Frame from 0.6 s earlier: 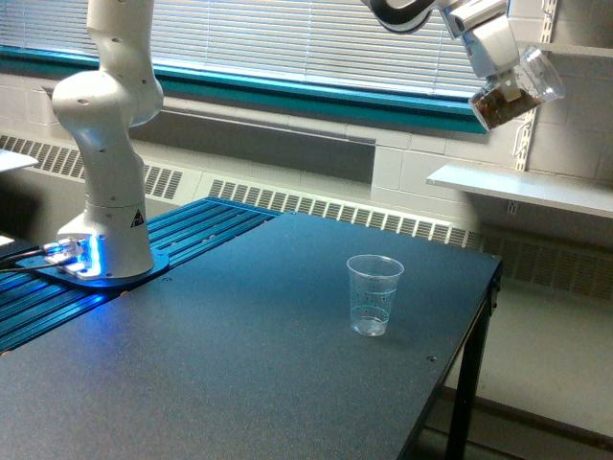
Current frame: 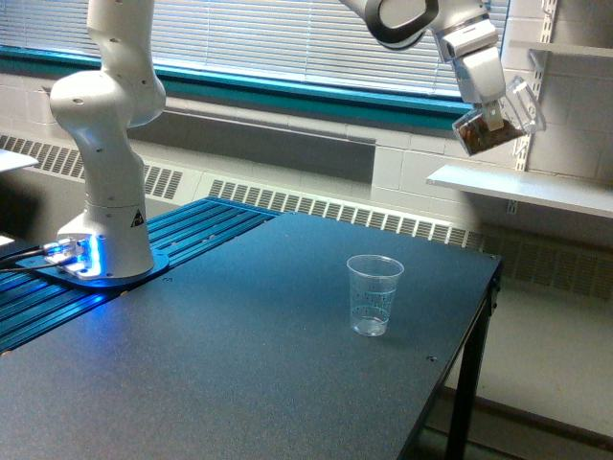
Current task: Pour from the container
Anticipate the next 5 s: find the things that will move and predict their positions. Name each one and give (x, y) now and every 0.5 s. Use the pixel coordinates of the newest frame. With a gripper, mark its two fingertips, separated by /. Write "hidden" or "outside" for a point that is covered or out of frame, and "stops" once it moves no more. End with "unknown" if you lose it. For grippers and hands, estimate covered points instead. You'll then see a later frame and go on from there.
clear container: (499, 119) (476, 127) (452, 135) (409, 163) (373, 189) (352, 203) (335, 215) (328, 217) (328, 215) (335, 213) (335, 213)
brown almonds: (487, 136) (463, 145) (439, 154) (396, 181) (361, 205) (340, 218) (323, 230) (318, 232) (319, 230) (329, 227) (333, 231)
gripper: (493, 122)/(492, 121) (484, 129)/(483, 129) (450, 138)/(449, 138) (407, 162)/(406, 162) (368, 193)/(367, 193) (348, 208)/(347, 208) (329, 220)/(329, 220) (323, 220)/(322, 220) (323, 218)/(322, 218) (330, 214)/(329, 215) (331, 213)/(329, 213)

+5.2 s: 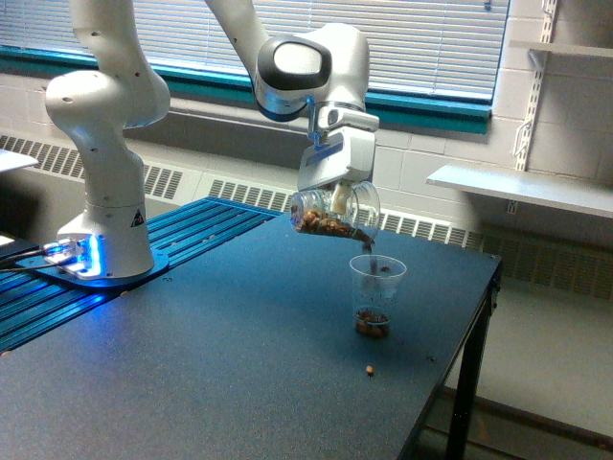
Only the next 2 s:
clear container: (336, 211) (334, 208) (335, 205) (332, 199) (330, 195)
brown almonds: (338, 241) (355, 277) (368, 304) (374, 313) (374, 314)
gripper: (331, 211)/(329, 212) (331, 209)/(328, 209) (332, 204)/(329, 205) (329, 197)/(326, 198) (326, 192)/(323, 193)

